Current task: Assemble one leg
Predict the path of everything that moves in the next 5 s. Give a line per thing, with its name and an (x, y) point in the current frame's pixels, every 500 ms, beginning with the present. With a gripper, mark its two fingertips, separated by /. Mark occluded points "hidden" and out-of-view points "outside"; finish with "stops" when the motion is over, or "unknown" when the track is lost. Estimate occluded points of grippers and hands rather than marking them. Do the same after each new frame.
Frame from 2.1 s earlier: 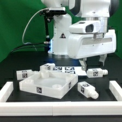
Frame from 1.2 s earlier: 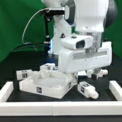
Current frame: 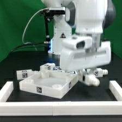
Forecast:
white table leg with tags: (89, 79) (84, 65) (79, 63) (78, 71) stops
gripper: (82, 78)/(88, 77) (78, 67)/(84, 66) (76, 64)/(81, 63) (74, 72)/(79, 71) (71, 73)/(83, 71) (63, 57)/(77, 55) (62, 57)/(76, 55) (40, 65)/(56, 62) (40, 65)/(57, 62) (34, 66)/(49, 65) (27, 70)/(43, 70)

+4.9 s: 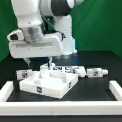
white square tabletop: (49, 83) (49, 83) (49, 83) (51, 84) (61, 85) (67, 87) (72, 88) (82, 90) (91, 91) (93, 91) (93, 91)
gripper: (30, 68)/(46, 67) (25, 72)/(41, 72) (24, 79)/(40, 81) (27, 81)/(39, 82) (41, 81)/(42, 81) (51, 86)/(53, 86) (48, 88)/(50, 88) (59, 93)/(60, 93) (65, 96)/(67, 96) (65, 96)/(67, 96) (56, 85)/(73, 85)

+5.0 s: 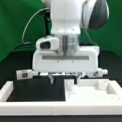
gripper: (56, 85)/(73, 85) (62, 71)/(81, 71) (62, 71)/(81, 71) (44, 64)/(61, 64) (42, 64)/(59, 64) (41, 61)/(55, 61) (36, 61)/(49, 62) (35, 61)/(47, 63) (37, 63)/(48, 65) (38, 65)/(49, 67) (40, 66)/(47, 68)

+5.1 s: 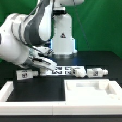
white table leg with tags: (47, 68) (50, 65) (52, 62) (57, 59) (68, 56) (77, 59) (111, 64) (108, 65) (112, 69) (113, 75) (115, 80)
gripper: (40, 66)/(47, 68) (42, 64)/(47, 65) (44, 60)/(50, 60) (54, 54)/(61, 53) (63, 51)/(71, 50) (77, 50)/(87, 49) (105, 57)/(115, 56) (106, 57)/(116, 57) (107, 59)/(117, 59) (109, 66)/(119, 66) (111, 73)/(121, 73)

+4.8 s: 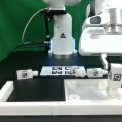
white table leg with tags: (115, 79) (115, 82) (114, 85) (113, 85) (113, 85) (113, 85) (113, 85) (114, 86) stops
gripper: (110, 70)/(120, 70) (110, 76)/(120, 76) (109, 78)/(119, 78) (103, 77)/outside (94, 72)/(118, 71) (105, 78)/outside (107, 80)/outside (109, 79)/(120, 80) (109, 79)/(117, 82) (110, 78)/(115, 81) (102, 79)/outside

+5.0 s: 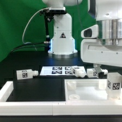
gripper: (102, 79)/outside (103, 81)/outside (106, 81)/(121, 81) (111, 80)/(119, 82) (116, 81)/(119, 83) (106, 81)/outside (102, 83)/outside (109, 82)/outside (110, 82)/(120, 83) (116, 82)/(119, 85) (112, 81)/outside

